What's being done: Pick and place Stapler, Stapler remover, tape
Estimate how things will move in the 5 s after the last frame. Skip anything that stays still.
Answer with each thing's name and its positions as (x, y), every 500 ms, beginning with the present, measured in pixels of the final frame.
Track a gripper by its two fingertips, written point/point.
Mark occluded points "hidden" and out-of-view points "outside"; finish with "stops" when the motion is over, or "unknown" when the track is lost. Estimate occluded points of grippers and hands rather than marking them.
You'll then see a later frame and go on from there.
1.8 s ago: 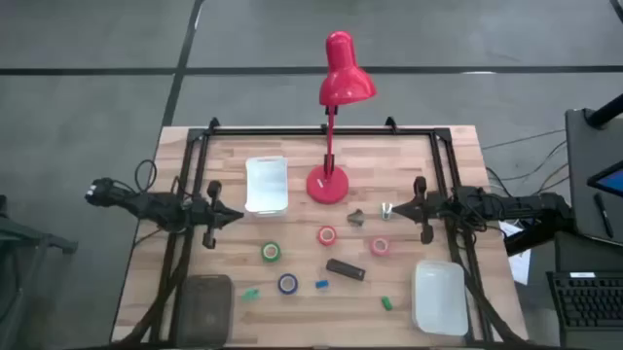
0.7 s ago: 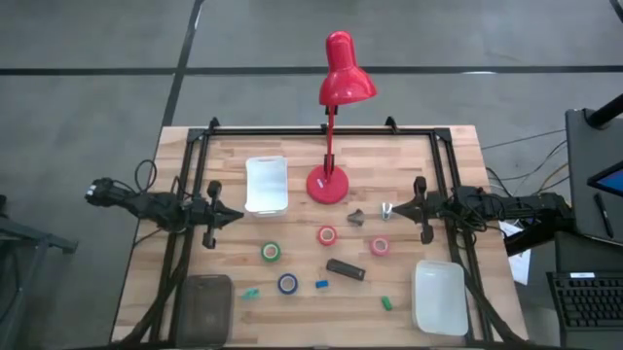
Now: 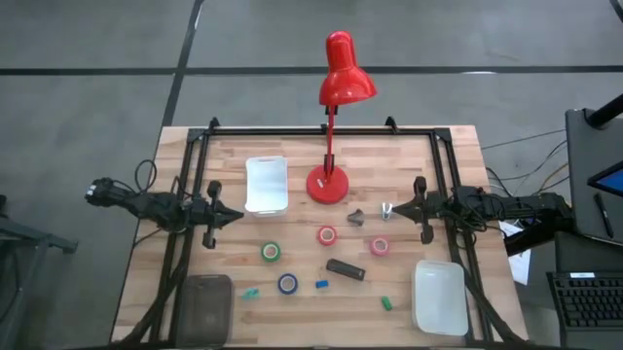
robot's right gripper: (391, 211)/(391, 211) (392, 210)/(392, 210) (393, 223)/(393, 223) (383, 230)/(383, 230) (379, 239)/(378, 238) (378, 259)/(377, 249) (376, 258)/(376, 247) (380, 257)/(380, 247) (379, 253)/(379, 251) (383, 257)/(383, 255) (415, 275)/(415, 272)

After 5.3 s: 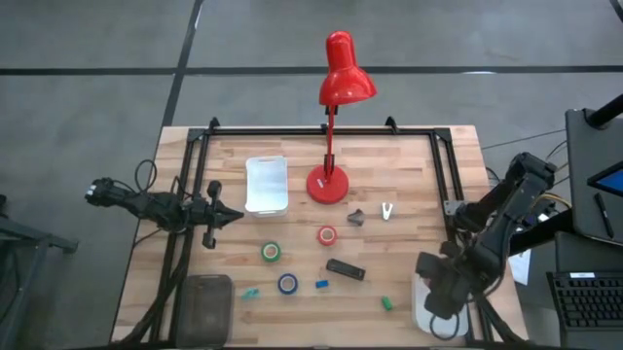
robot's right gripper: (433, 287)/(434, 285) (432, 294)/(433, 292) (431, 293)/(432, 291) (431, 292)/(432, 290) (430, 294)/(433, 288) (431, 294)/(434, 289) (412, 279)/(413, 275) (366, 269)/(366, 263) (337, 257)/(337, 248) (324, 249)/(325, 236) (325, 243)/(326, 230)

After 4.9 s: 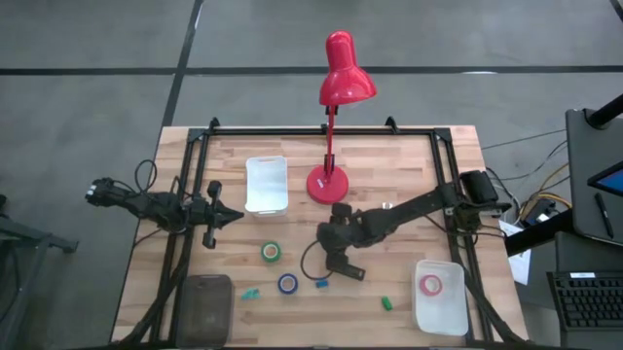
red tape roll: hidden hidden hidden hidden hidden hidden (408, 275) hidden (429, 284) stops
robot's right gripper: (325, 242)/(326, 230) (326, 244)/(328, 232) (326, 246)/(327, 234) (326, 243)/(326, 238) (332, 239)/(332, 236) (368, 260)/(368, 257) (414, 287)/(414, 284) (432, 292)/(433, 289) (428, 292)/(429, 289) (427, 292)/(429, 289) (426, 298)/(429, 290)

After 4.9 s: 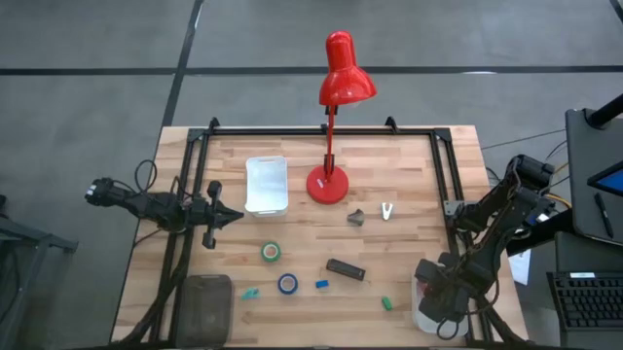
robot's right gripper: (426, 295)/(429, 287) (411, 294)/(413, 286) (395, 276)/(396, 269) (387, 236)/(390, 231) (390, 215)/(393, 212) (378, 212)/(380, 209) (378, 217)/(380, 214) (387, 211)/(394, 204) (389, 209)/(398, 202) (388, 211)/(394, 204) (385, 207)/(385, 207)

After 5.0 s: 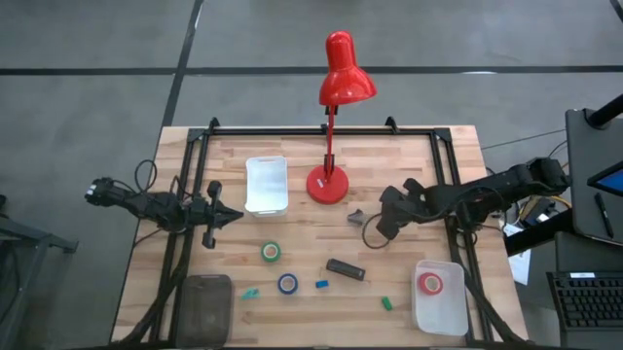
blue tape roll: (287, 284) (287, 284) (287, 284) (287, 284) (287, 284) (287, 284) (297, 269) (319, 252) (330, 248) (333, 251) (335, 253)
robot's left gripper: (244, 215)/(244, 216) (231, 197)/(231, 198) (264, 239)/(262, 248) (284, 265)/(284, 279) (286, 267)/(287, 280) (289, 271)/(289, 278) (297, 258)/(297, 261) (321, 240)/(322, 243) (332, 236)/(332, 240) stops
robot's right gripper: (385, 207)/(385, 207) (382, 210)/(382, 210) (378, 213)/(378, 213) (379, 214)/(379, 214) (380, 214)/(380, 214) (378, 215)/(378, 215) (371, 218)/(371, 218) (364, 231)/(364, 231) (357, 263)/(356, 261) (352, 270)/(348, 255) (338, 278)/(334, 261)

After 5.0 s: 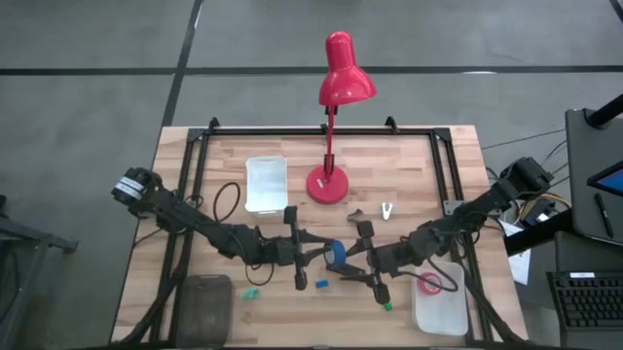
blue tape roll: (335, 253) (335, 253) (337, 252) (351, 251) (387, 258) hidden hidden hidden hidden hidden hidden
robot's left gripper: (334, 240)/(334, 245) (334, 239)/(335, 244) (335, 241)/(336, 247) (334, 240)/(335, 257) (334, 240)/(335, 257) (334, 240)/(335, 256) (334, 240)/(335, 256) (334, 240)/(335, 256) (334, 240)/(335, 256) (315, 239)/(317, 254) (283, 230)/(289, 240)
robot's right gripper: (338, 278)/(334, 261) (336, 271)/(333, 257) (334, 265)/(334, 261) (348, 261)/(347, 258) (397, 278)/(397, 276) (428, 314)/(429, 312) (434, 320)/(435, 317) (432, 320)/(434, 316) (431, 322)/(434, 315) (421, 319)/(423, 312) (410, 305)/(410, 301)

